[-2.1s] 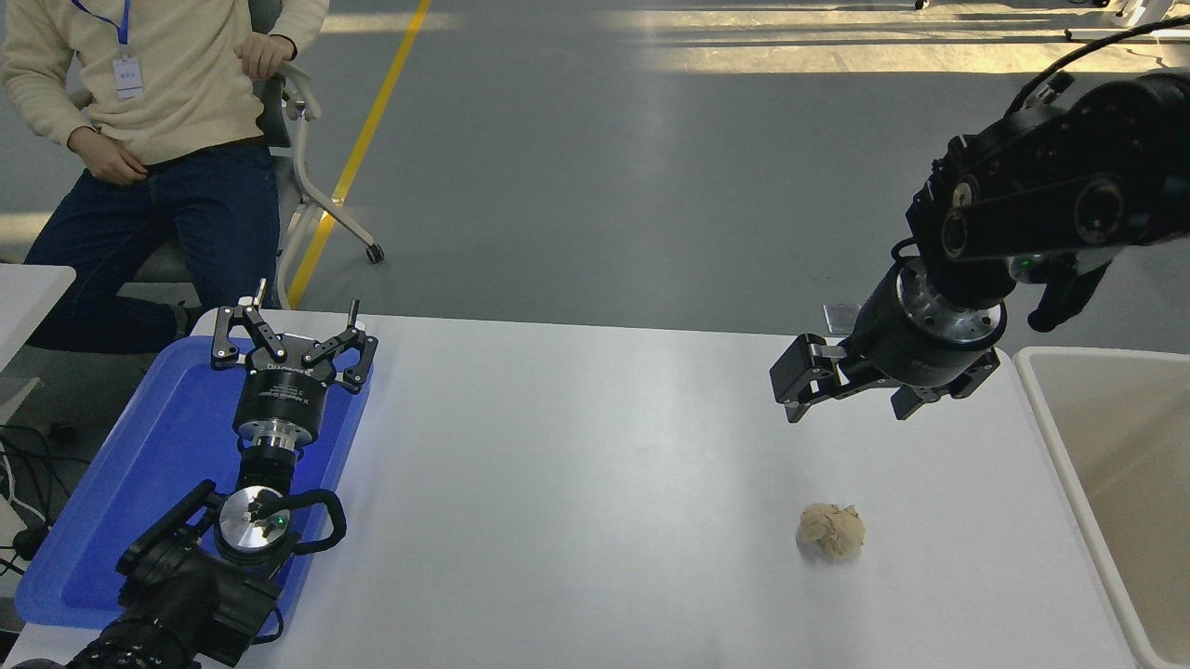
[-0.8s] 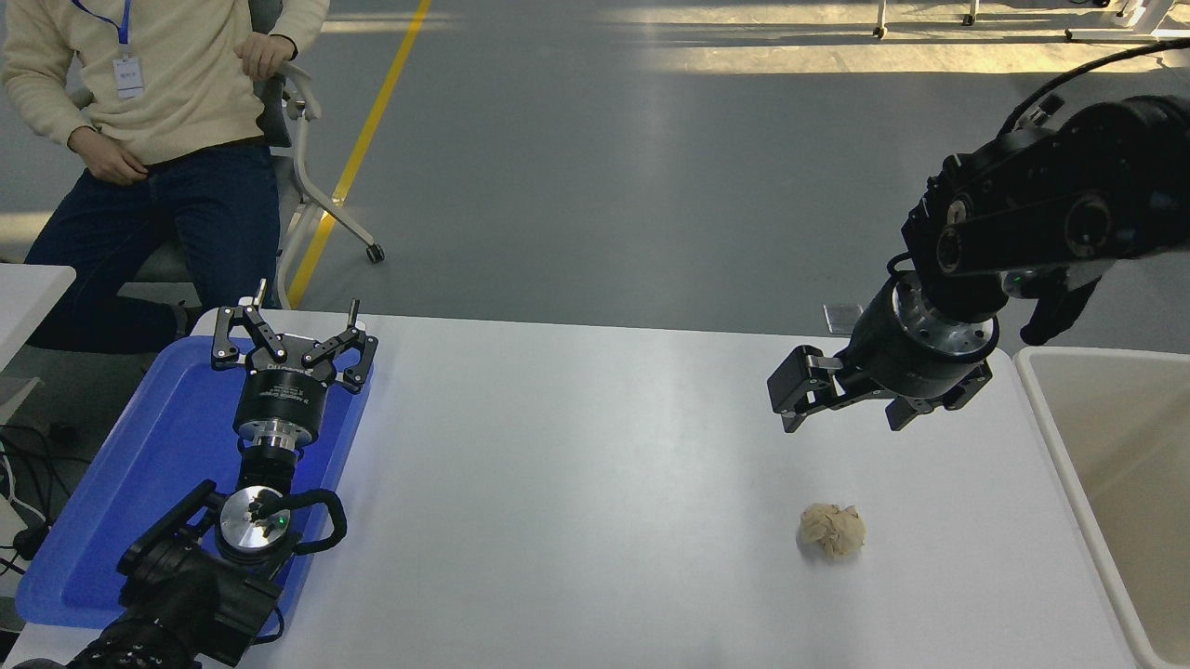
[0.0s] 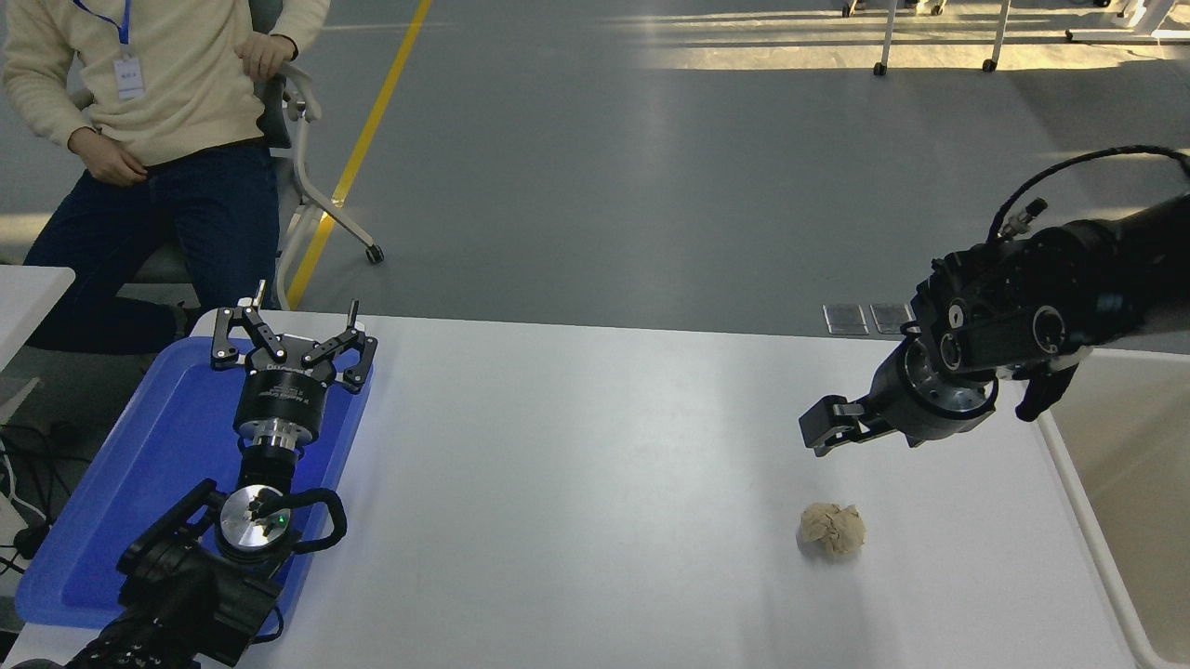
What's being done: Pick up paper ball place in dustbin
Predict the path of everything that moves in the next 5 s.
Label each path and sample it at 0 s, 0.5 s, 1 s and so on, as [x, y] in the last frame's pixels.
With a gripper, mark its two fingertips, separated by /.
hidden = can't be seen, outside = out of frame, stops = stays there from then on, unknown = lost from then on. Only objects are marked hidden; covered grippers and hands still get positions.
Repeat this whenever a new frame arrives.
crumpled brown paper ball: [831, 531] [831, 531] [831, 531] [831, 531] [831, 531] [831, 531] [831, 533] [834, 522] [853, 461] [872, 395] [881, 358]
robot's right gripper: [825, 445]/[911, 437] [816, 478]/[895, 471] [808, 489]/[883, 486] [800, 511]/[872, 509] [807, 514]/[877, 514] [806, 517]/[871, 517] [810, 522]/[853, 522] [823, 516]/[831, 516] [844, 452]/[854, 452] [864, 377]/[876, 376] [870, 344]/[884, 342]

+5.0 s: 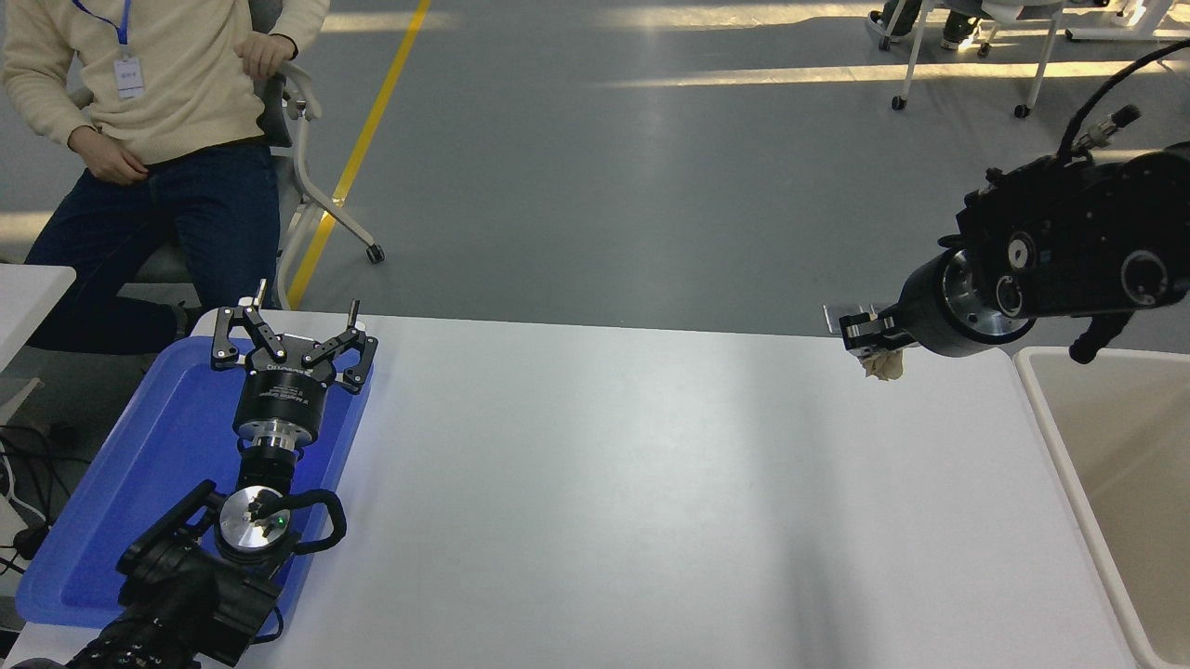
crumpled brown paper ball: [881, 357] [883, 362] [889, 371] [996, 385] [1148, 416] hidden hidden hidden hidden hidden hidden
robot's right gripper: [870, 344]/[884, 342] [869, 348]/[885, 345] [872, 357]/[891, 354] [971, 370]/[994, 367] [1135, 400]/[1161, 400] outside outside outside [1178, 500]/outside [1146, 501]/outside [1137, 464]/outside

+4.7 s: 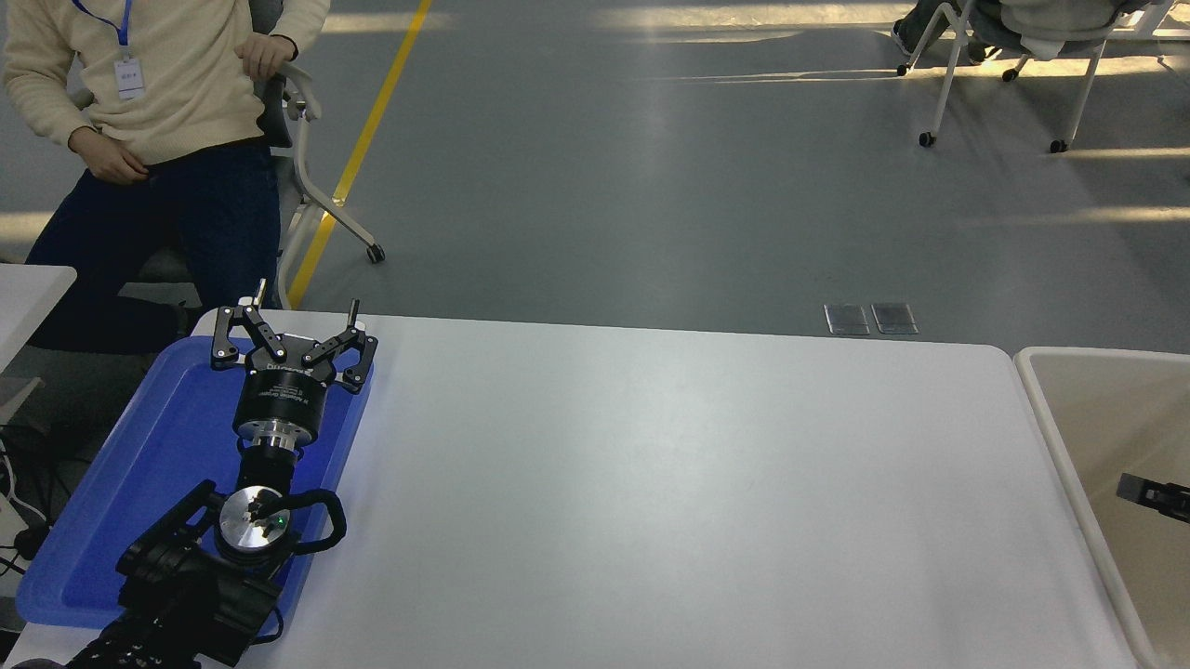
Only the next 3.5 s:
robot's right gripper: [1143, 489]/outside [1132, 441]/outside [1109, 395]/outside [1076, 311]/[1138, 357] [1000, 226]/[1017, 290] [926, 177]/[894, 249] [837, 219]/[784, 278] [831, 252]/[769, 301]

